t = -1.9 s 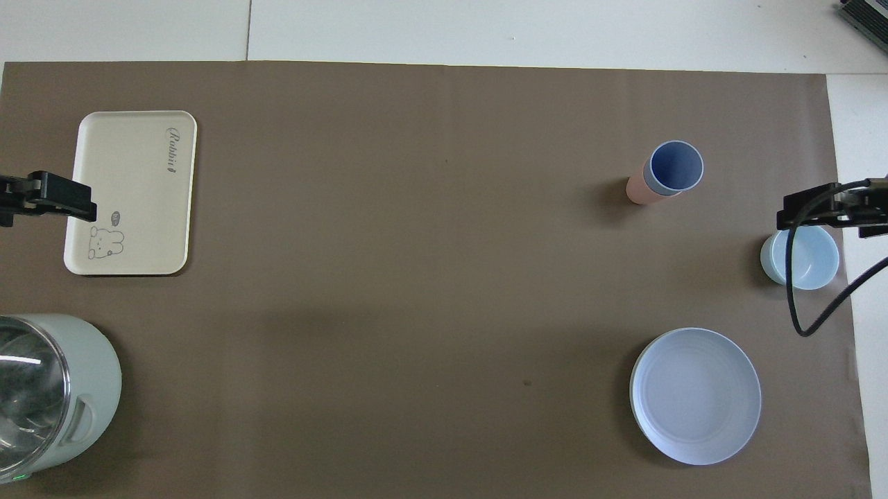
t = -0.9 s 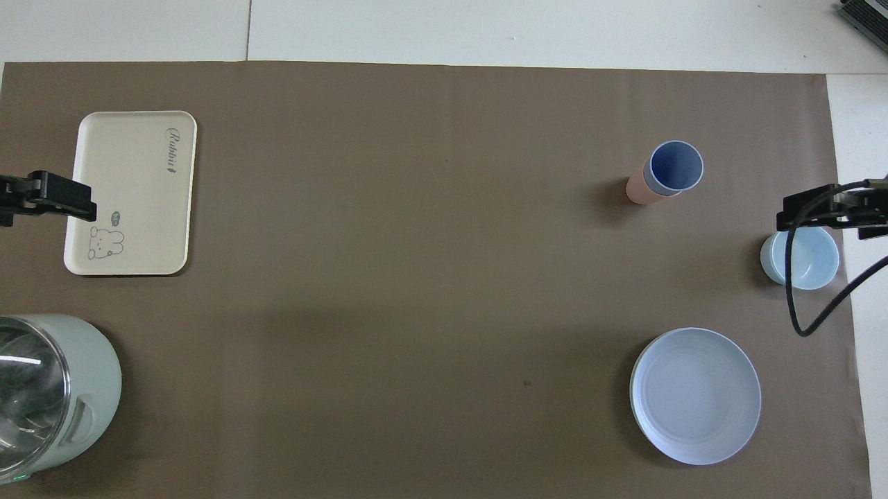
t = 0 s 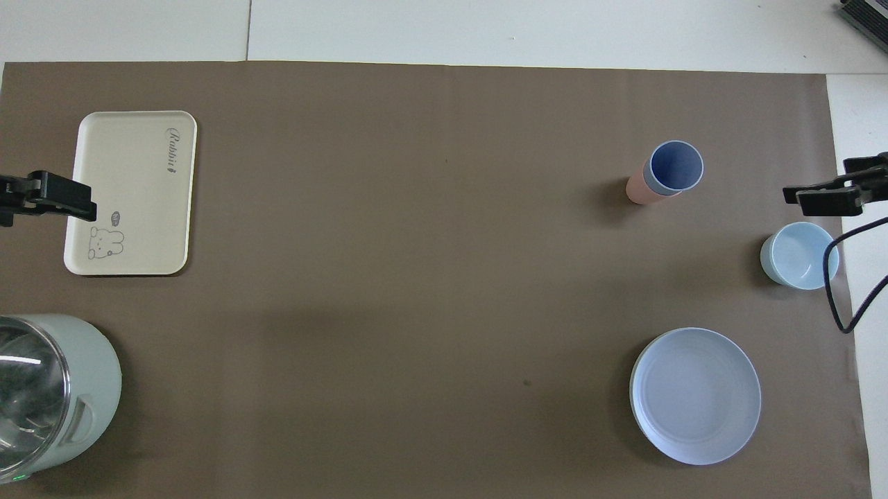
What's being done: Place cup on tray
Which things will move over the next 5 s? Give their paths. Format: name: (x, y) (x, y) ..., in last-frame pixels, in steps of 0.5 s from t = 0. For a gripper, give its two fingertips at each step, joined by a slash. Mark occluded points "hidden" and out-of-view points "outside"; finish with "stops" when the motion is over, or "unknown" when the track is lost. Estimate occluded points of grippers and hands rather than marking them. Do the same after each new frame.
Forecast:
blue cup: (666, 172) (666, 172) (666, 172) (666, 172) (666, 172) (666, 172) (666, 172) (666, 172) (666, 170) (665, 167) (677, 151)
pink cup: (656, 180) (656, 180) (656, 180) (656, 180) (656, 180) (656, 180) (656, 180) (656, 180) (656, 178) (655, 175) (666, 163)
robot's right gripper: (848, 167)/(791, 193) (817, 175)/(784, 212) (747, 180)/(728, 218) (706, 170)/(690, 209) (693, 163)/(676, 203) (679, 160)/(663, 201) (674, 160)/(657, 200) (667, 158)/(649, 198) (663, 157)/(645, 195) (662, 153)/(644, 186) (667, 143)/(647, 174)

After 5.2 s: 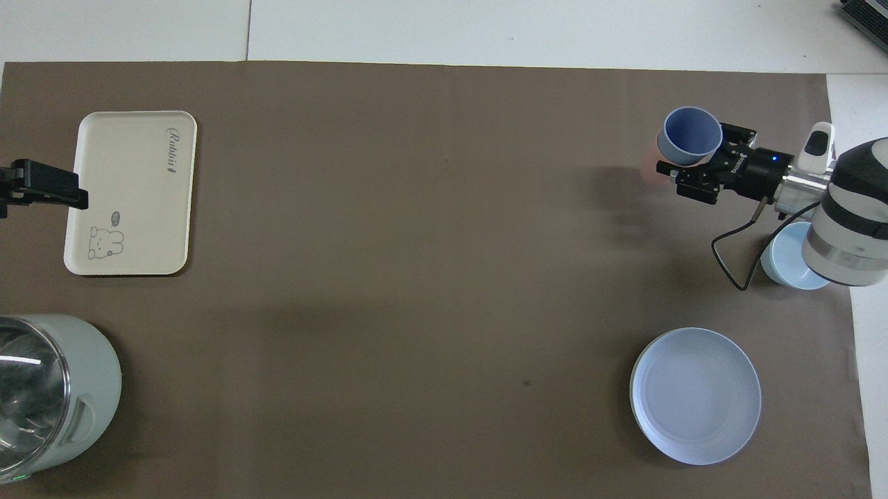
blue cup: (685, 141) (661, 132) (616, 132) (553, 161) (525, 177) (523, 179) (524, 177) (507, 155) (397, 118) (227, 90) (108, 117)
pink cup: (674, 155) (656, 150) (618, 155) (564, 187) (543, 200) (541, 201) (541, 200) (538, 195) (545, 180) (586, 148) (656, 124)
robot's left gripper: (79, 200)/(2, 209) (98, 183)/(30, 198) (234, 137)/(192, 176) (374, 98)/(348, 142) (448, 111)/(424, 147) (489, 154)/(465, 182) (502, 179)/(489, 193) (486, 175)/(482, 179) (386, 119)/(383, 123) (193, 89)/(190, 93) (62, 105)/(58, 107)
robot's right gripper: (679, 134)/(657, 164) (684, 121)/(653, 148) (632, 133)/(592, 158) (575, 160)/(531, 186) (554, 177)/(508, 205) (552, 178)/(507, 207) (552, 178)/(507, 207) (552, 174)/(507, 203) (555, 171)/(509, 200) (601, 124)/(553, 149) (685, 95)/(645, 121)

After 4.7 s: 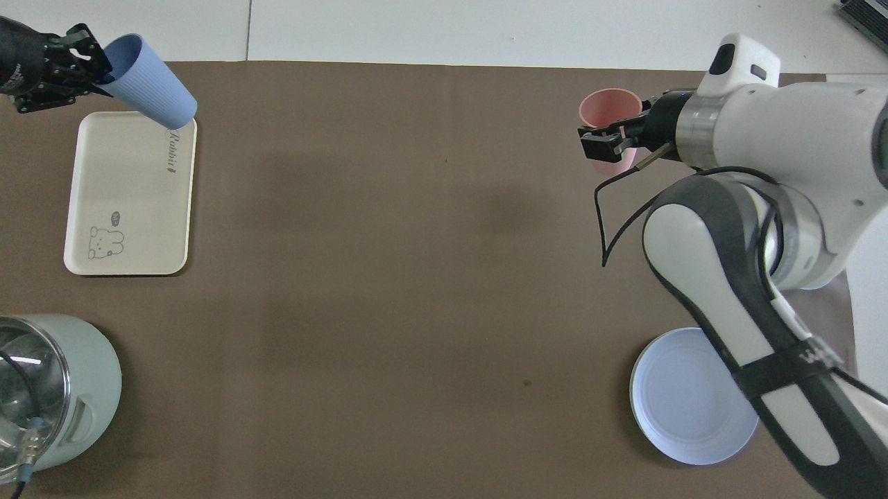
blue cup: (148, 82) (81, 143) (87, 180) (97, 179) stops
pink cup: (613, 129) (685, 122) (667, 146) (663, 166) (660, 174) (658, 182) stops
robot's left gripper: (113, 84)/(109, 87) (47, 144)/(43, 146) (58, 180)/(54, 181) (70, 158)/(42, 167) (71, 135)/(17, 144) (111, 139)/(47, 143) (75, 190)/outside (121, 231)/(41, 231) (111, 226)/(31, 223) (120, 225)/(44, 223) (122, 219)/(45, 215)
robot's right gripper: (631, 107)/(587, 132) (696, 102)/(661, 128) (673, 127)/(647, 156) (670, 148)/(647, 178) (664, 160)/(642, 192) (676, 149)/(649, 186) (691, 129)/(656, 164) (701, 135)/(656, 166) (790, 195)/(724, 206) (870, 238)/(792, 239) (868, 248)/(791, 249)

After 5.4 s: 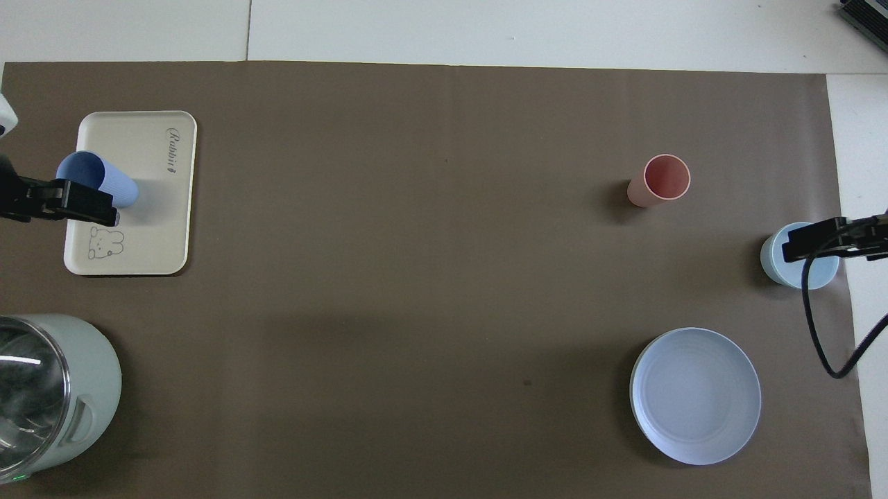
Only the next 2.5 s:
robot's left gripper: (106, 216)/(26, 213) (104, 219)/(23, 216) (92, 233)/(12, 232) stops

